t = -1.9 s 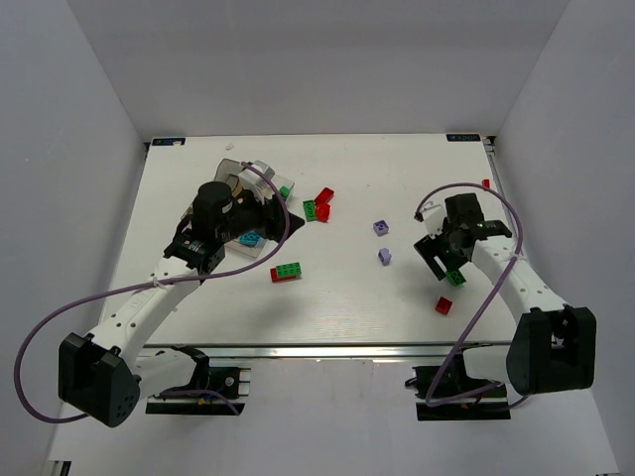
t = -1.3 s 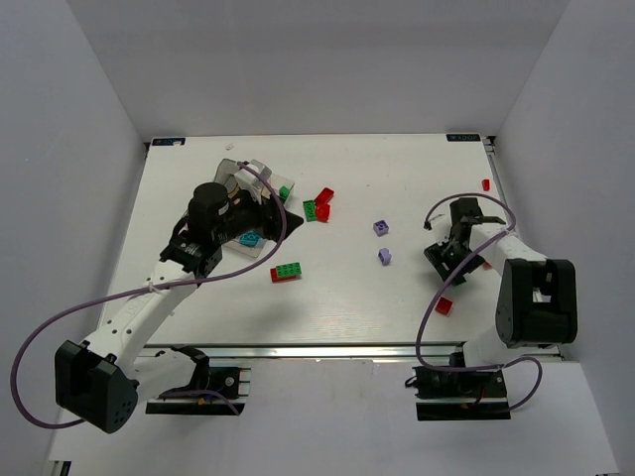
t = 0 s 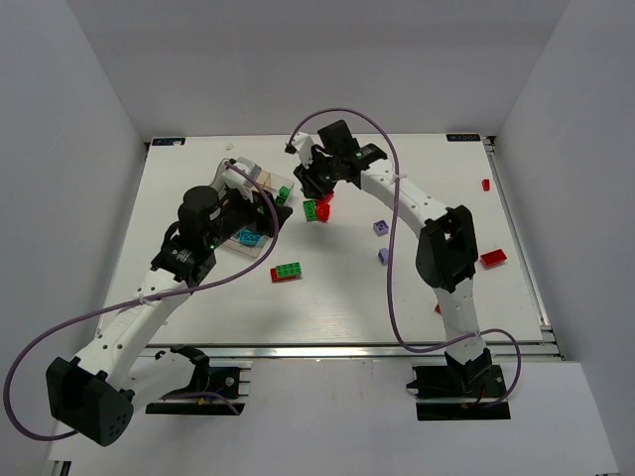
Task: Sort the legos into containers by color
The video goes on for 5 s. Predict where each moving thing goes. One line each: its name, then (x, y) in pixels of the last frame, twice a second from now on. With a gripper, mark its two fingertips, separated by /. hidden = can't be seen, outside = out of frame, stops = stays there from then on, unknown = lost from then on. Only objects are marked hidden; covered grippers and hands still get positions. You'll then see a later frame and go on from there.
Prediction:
green rectangular brick: (310, 210) (310, 210) (310, 210) (310, 210) (310, 210) (314, 212) (312, 215) (311, 215) (310, 218) (288, 208) hidden
irregular red lego piece: (322, 212) (322, 212) (322, 212) (322, 212) (322, 212) (332, 215) (339, 215) stops
robot's left gripper: (270, 197)/(291, 208) (265, 195)/(287, 207) (263, 194)/(286, 206) (262, 193)/(285, 206) (262, 193)/(285, 206) (262, 193)/(285, 206) (262, 193)/(285, 206) (261, 192)/(284, 206) stops
robot's right gripper: (306, 195)/(312, 186) (276, 192)/(281, 184) (263, 195)/(272, 184) (294, 173)/(298, 170) (299, 206)/(308, 198) (304, 215)/(315, 207) (308, 216)/(319, 207) (309, 221)/(319, 210) (313, 225)/(318, 217) (294, 210)/(299, 202) (273, 207)/(278, 199)

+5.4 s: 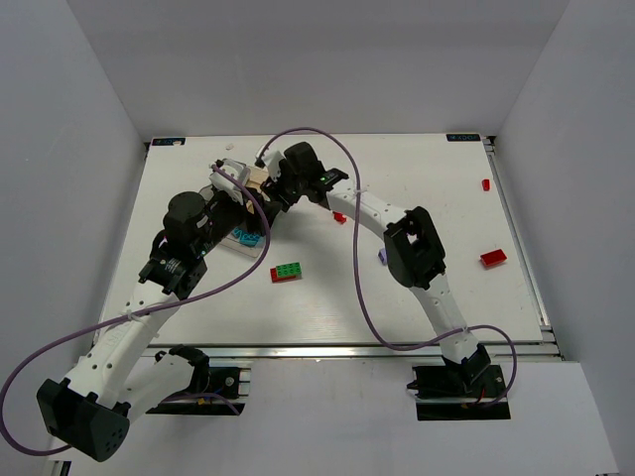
green rectangular brick: (289, 269) (289, 269) (289, 269) (289, 269) (287, 268) (288, 265) (308, 252) (339, 233) (345, 229) (339, 236) (332, 237)
long red brick: (284, 275) (284, 275) (284, 275) (284, 275) (283, 274) (285, 271) (304, 256) (332, 236) (335, 232) (329, 238) (322, 240)
robot's left gripper: (257, 189)/(281, 203) (275, 200)/(275, 200) (243, 188)/(263, 197) (240, 188)/(261, 196) (239, 188)/(260, 196) (238, 188)/(259, 197) (254, 190)/(273, 200) (271, 198)/(294, 223) (303, 218)/(312, 249) (315, 227)/(316, 256) (316, 228)/(316, 256)
robot's right gripper: (272, 203)/(282, 188) (290, 219)/(297, 207) (305, 283)/(300, 256) (294, 273)/(291, 246) (294, 274)/(290, 254) (295, 272)/(293, 261) (310, 271)/(309, 260) (345, 246)/(348, 237) (351, 243)/(351, 231) (343, 250)/(343, 237) (333, 251)/(333, 238)

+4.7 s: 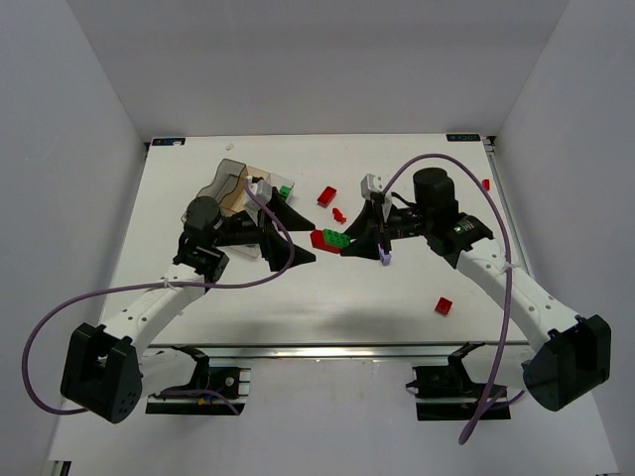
green rectangular brick: (336, 239) (328, 236) (328, 236) (331, 234) (333, 234) (340, 236) (350, 232) (357, 228) (360, 229) (360, 230) (329, 218)
long red brick: (326, 241) (319, 239) (317, 238) (321, 237) (324, 238) (322, 239) (311, 228) (277, 199) hidden (247, 200) (247, 200)
robot's left gripper: (315, 228)/(316, 256) (315, 232)/(316, 251) (315, 233)/(316, 244) (316, 233)/(317, 244) (318, 235)/(319, 245) (317, 237)/(318, 247) (310, 230)/(314, 239) (257, 196)/(269, 199) (237, 179)/(249, 179) (234, 187)/(253, 187) (230, 184)/(249, 183)
robot's right gripper: (339, 251)/(339, 238) (331, 248)/(332, 236) (330, 248)/(332, 237) (335, 245)/(336, 234) (340, 243)/(341, 232) (345, 247)/(346, 235) (353, 242)/(355, 231) (361, 237)/(366, 227) (362, 241)/(367, 230) (363, 240)/(368, 230) (343, 237)/(348, 227)

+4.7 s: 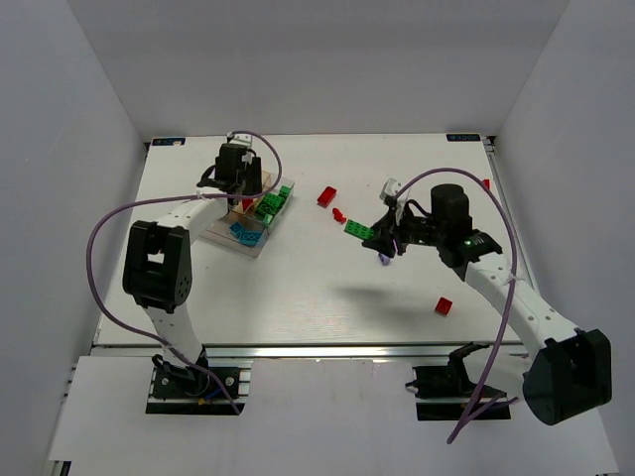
green rectangular brick: (359, 230) (300, 206) (275, 197) (272, 200) (270, 203) (269, 203) hidden hidden hidden (269, 203) (269, 203)
robot's left gripper: (232, 185)/(254, 186) (213, 182)/(233, 181) (206, 191)/(228, 191) (204, 190)/(227, 190) (204, 191)/(227, 190) (212, 191)/(232, 192) (279, 199)/(294, 205) (309, 185)/(329, 192) (319, 189)/(338, 198) (320, 190)/(329, 194) (296, 162)/(307, 164)
robot's right gripper: (362, 241)/(367, 231) (307, 215)/(311, 204) (285, 199)/(290, 190) (285, 197)/(290, 188) (279, 200)/(290, 182) (283, 192)/(292, 179) (360, 204)/(382, 190) (394, 214)/(395, 214) (392, 220)/(395, 216) stops

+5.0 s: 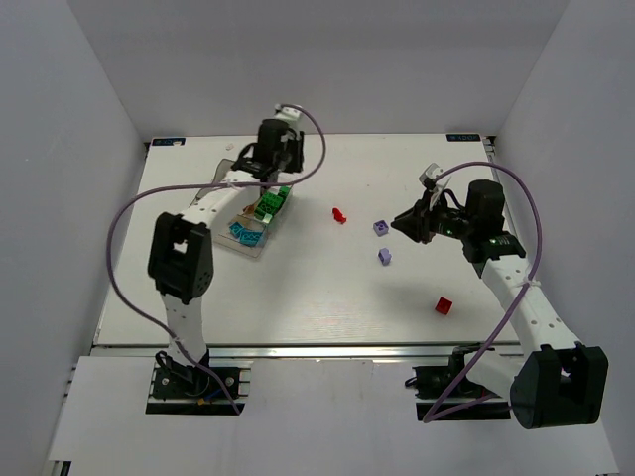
robot's left gripper: (291, 157)/(302, 159) (239, 177)/(250, 177) (232, 181)/(253, 181) (249, 182)/(268, 182) (258, 198)/(277, 200) (258, 202)/(277, 204) (259, 206)/(278, 208) (259, 206)/(278, 208) (257, 205)/(276, 207) (218, 185)/(243, 186) (207, 184)/(234, 184)
robot's right gripper: (391, 222)/(394, 218) (390, 224)/(395, 219) (395, 222)/(406, 213) (438, 192)/(462, 189) (463, 176)/(488, 172) (477, 184)/(500, 180) (486, 184)/(503, 183) (481, 182)/(488, 181) (458, 197)/(462, 196) (322, 169)/(324, 165) (247, 188)/(249, 183)

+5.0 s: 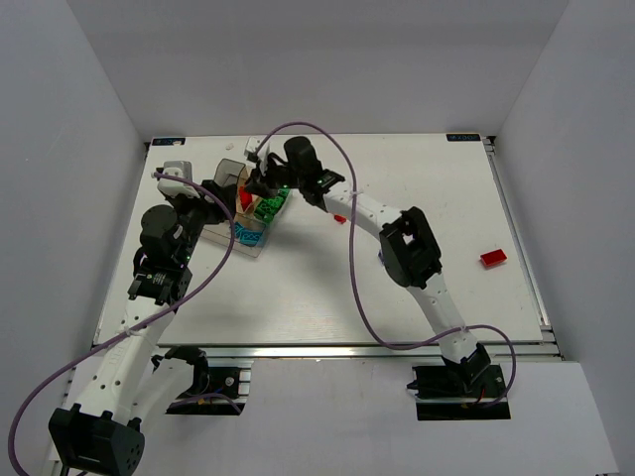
irregular red lego piece: (339, 215) hidden (339, 215) hidden (339, 215) (339, 215) (339, 215) (337, 216) hidden hidden (256, 188)
tiny red lego piece: hidden (238, 178) hidden (236, 207) hidden (234, 208) (234, 208) (234, 208) hidden (234, 208) (234, 208)
robot's left gripper: (207, 184)/(234, 184) (209, 185)/(236, 185) (210, 185)/(237, 186) (229, 185)/(237, 186) (288, 207)/(303, 208) (321, 214)/(346, 207) (322, 221)/(343, 213) (332, 218)/(338, 215) (272, 176)/(279, 174) (245, 177)/(251, 177) (241, 174)/(257, 171)
robot's right gripper: (245, 188)/(246, 184) (236, 184)/(238, 180) (224, 194)/(228, 186) (235, 185)/(236, 184) (378, 160)/(403, 145) (410, 225)/(433, 219) (424, 218)/(446, 213) (429, 218)/(449, 214) (432, 227)/(432, 227) (430, 229)/(431, 229) (431, 231)/(444, 227)

